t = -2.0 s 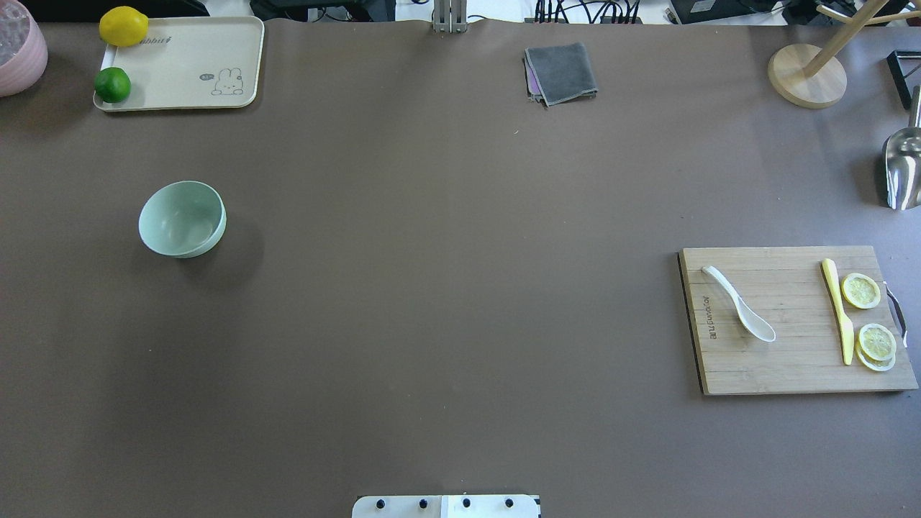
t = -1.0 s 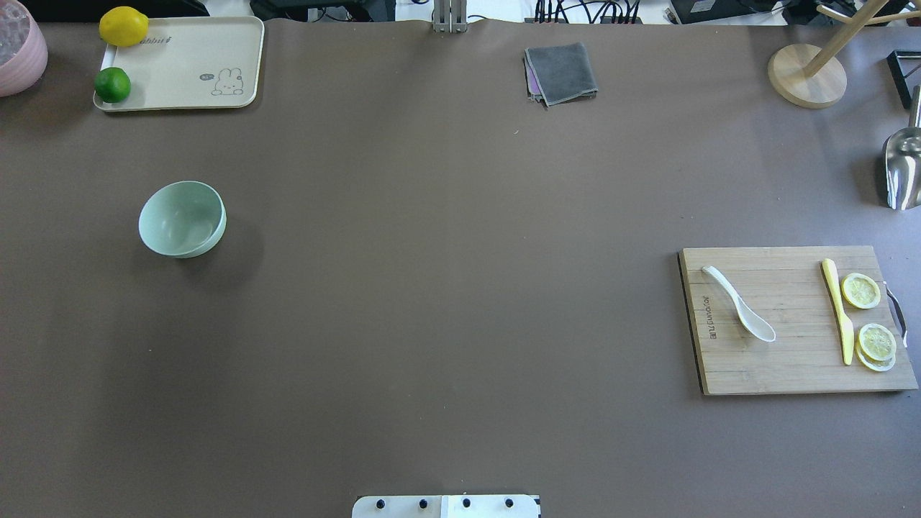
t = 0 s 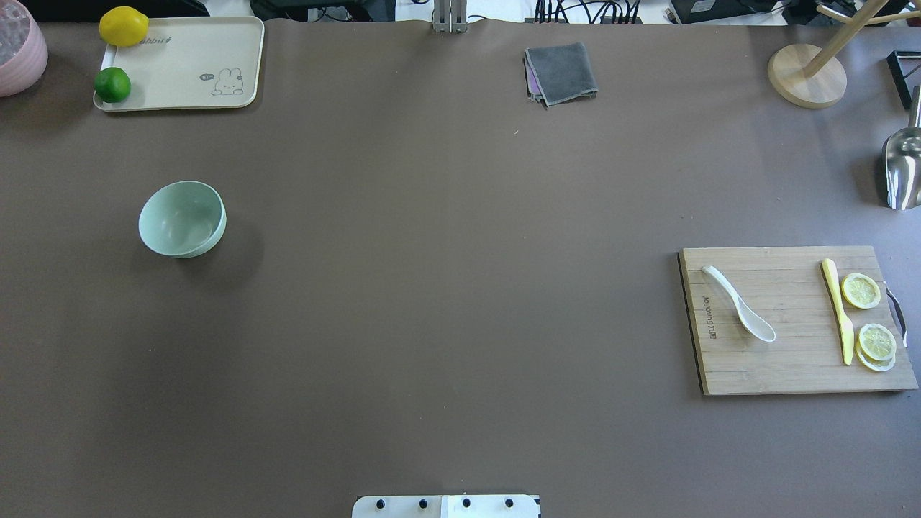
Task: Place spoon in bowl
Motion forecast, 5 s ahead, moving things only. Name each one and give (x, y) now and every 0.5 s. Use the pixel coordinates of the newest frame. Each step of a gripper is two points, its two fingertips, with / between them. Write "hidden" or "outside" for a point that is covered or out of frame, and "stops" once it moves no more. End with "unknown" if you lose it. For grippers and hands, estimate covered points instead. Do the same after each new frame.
mint green bowl: (183, 220) (183, 220) (183, 220) (183, 220) (183, 220) (183, 220) (183, 220) (183, 220) (183, 220) (187, 219) (211, 214)
robot's left gripper: outside outside outside outside outside outside (38, 184)/(82, 200) (109, 210)/(150, 224) (131, 218)/(167, 229) (146, 222)/(165, 227) (178, 208)/(180, 209)
robot's right gripper: outside outside outside outside outside outside outside (901, 225)/outside (892, 229)/outside (888, 229)/outside (867, 232)/(910, 223)

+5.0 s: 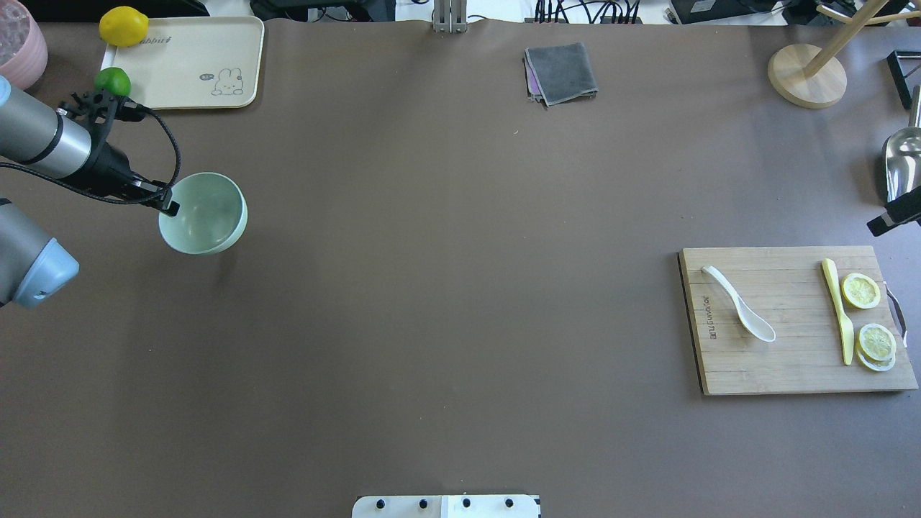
mint green bowl: (203, 213) (301, 221) (411, 266) (448, 318) (453, 332) stops
white soup spoon: (744, 308) (744, 308) (744, 308) (744, 308) (744, 308) (743, 309) (739, 312) (732, 303) (630, 292) (532, 300) (469, 320)
robot's left gripper: (174, 210)/(176, 211) (265, 221)/(267, 221) (373, 271)/(375, 271) (411, 319)/(413, 319) (414, 331)/(416, 331) (415, 336)/(418, 336) (409, 334)/(419, 335) (356, 299)/(405, 303) (253, 244)/(307, 255) (186, 212)/(239, 228) (178, 208)/(230, 224)
robot's right gripper: (871, 232)/(914, 223) (795, 245)/(842, 241) (744, 274)/(788, 264) (722, 295)/(763, 282) (709, 300)/(743, 287) (711, 303)/(741, 291) (720, 301)/(730, 297) (715, 292)/(722, 290) (640, 265)/(648, 264) (513, 284)/(521, 285) (466, 301)/(475, 303)

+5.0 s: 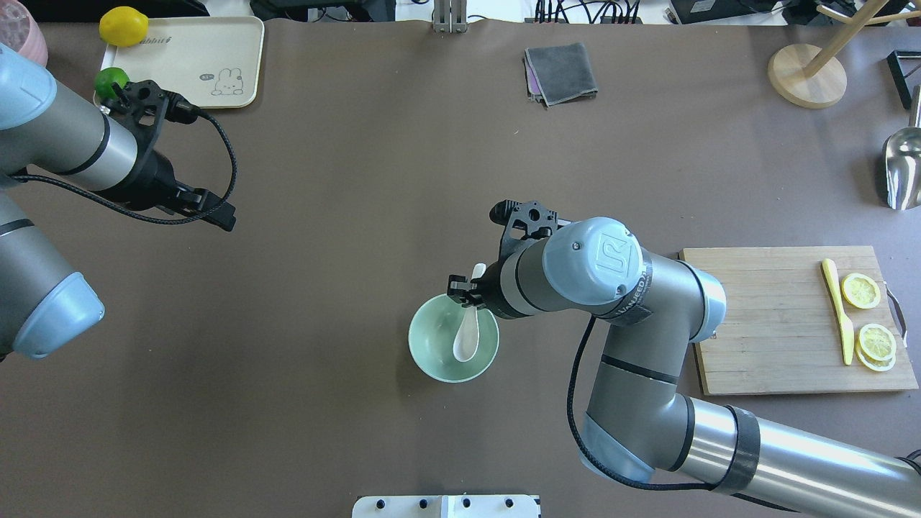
robot's left gripper: (178, 208)/(230, 224) (176, 207)/(228, 223) (134, 189)/(185, 209) (11, 163)/(59, 183) outside outside outside outside outside outside outside
robot's right gripper: (468, 301)/(476, 302) (461, 289)/(489, 296) (552, 245)/(605, 258) (729, 211)/(781, 213) (884, 200)/outside outside outside outside outside outside outside

